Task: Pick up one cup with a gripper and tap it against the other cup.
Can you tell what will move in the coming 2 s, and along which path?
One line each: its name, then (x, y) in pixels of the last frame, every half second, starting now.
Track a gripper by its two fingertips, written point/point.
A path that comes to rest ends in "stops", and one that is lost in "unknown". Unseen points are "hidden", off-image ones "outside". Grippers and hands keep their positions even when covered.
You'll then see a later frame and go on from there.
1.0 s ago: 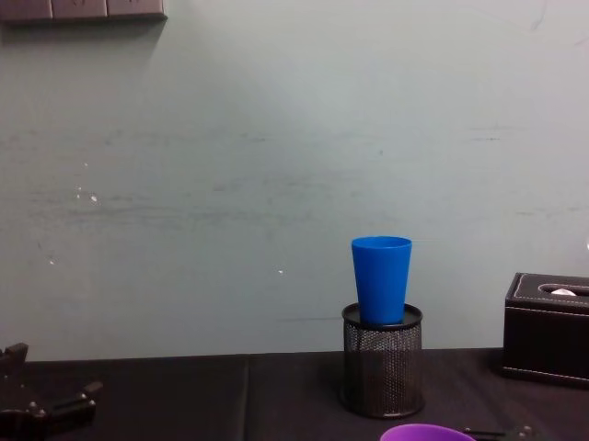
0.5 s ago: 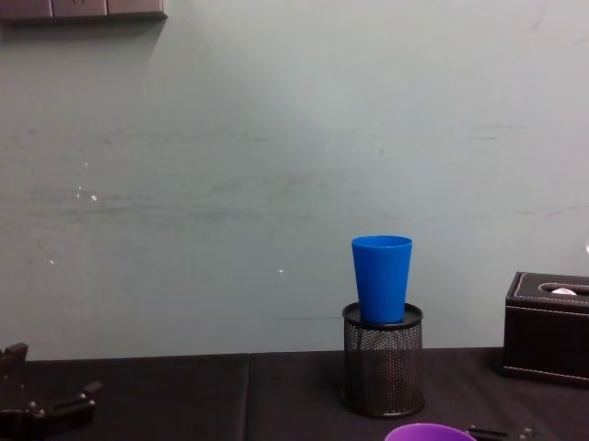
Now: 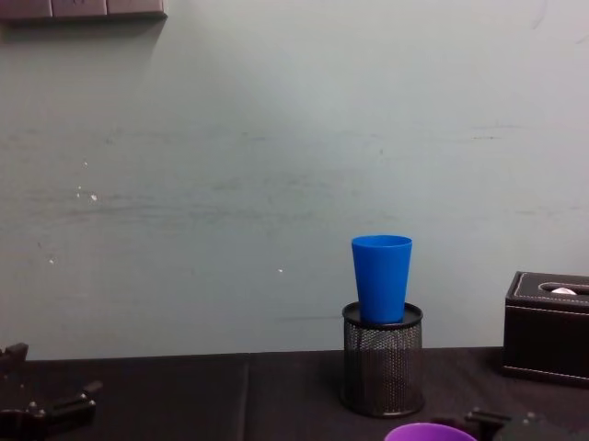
robot's right gripper: outside/(432, 429) (418, 375)/(460, 344) (508, 383)/(579, 361) (505, 398)/(575, 374) (506, 396)/(577, 372)

